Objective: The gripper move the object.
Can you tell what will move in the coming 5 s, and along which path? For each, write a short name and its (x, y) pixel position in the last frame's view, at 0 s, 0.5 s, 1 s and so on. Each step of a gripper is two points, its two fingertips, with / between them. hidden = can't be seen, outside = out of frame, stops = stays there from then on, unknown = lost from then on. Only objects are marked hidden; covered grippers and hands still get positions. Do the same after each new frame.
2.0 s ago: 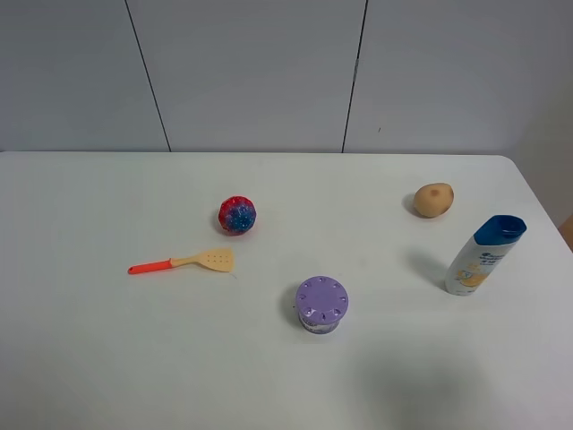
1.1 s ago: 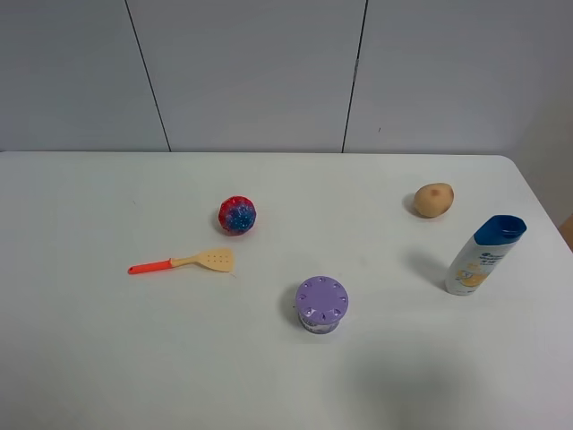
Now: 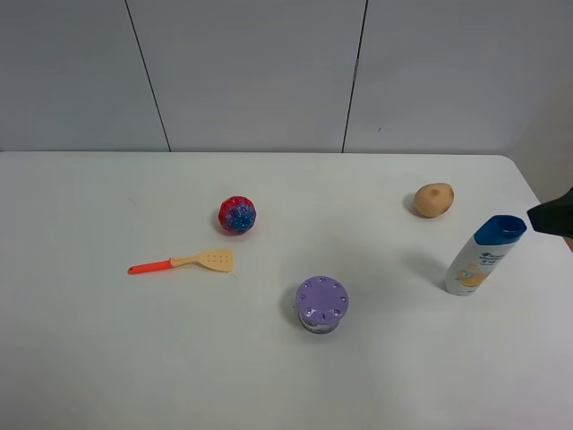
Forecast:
white shampoo bottle with blue cap: (483, 255) (483, 255) (483, 255) (483, 255) (484, 255) (485, 256) (486, 244) (460, 140) (468, 111) (450, 115) (436, 132)
black robot gripper: (533, 221)/(571, 229) (509, 256)/(565, 259) (493, 260)/(541, 261) (484, 261)/(525, 261) (473, 262)/(509, 261) (478, 254)/(496, 265) (478, 243)/(497, 256) (456, 133)/(479, 141) (461, 98)/(477, 93) (444, 97)/(461, 92) (431, 113)/(447, 107)

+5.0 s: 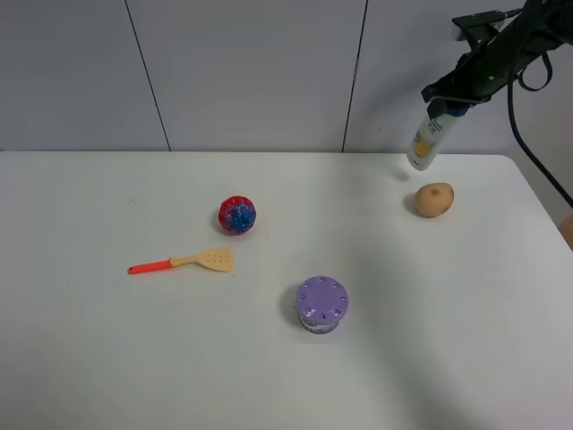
white shampoo bottle with blue cap: (436, 132) (433, 138) (430, 145) stops
black robot gripper: (432, 113)/(448, 107) (429, 120)/(445, 114) (427, 128)/(443, 121) (426, 132)/(442, 125) (429, 120)/(447, 113) (445, 73)/(468, 66) (461, 25)/(489, 19) outside outside outside outside

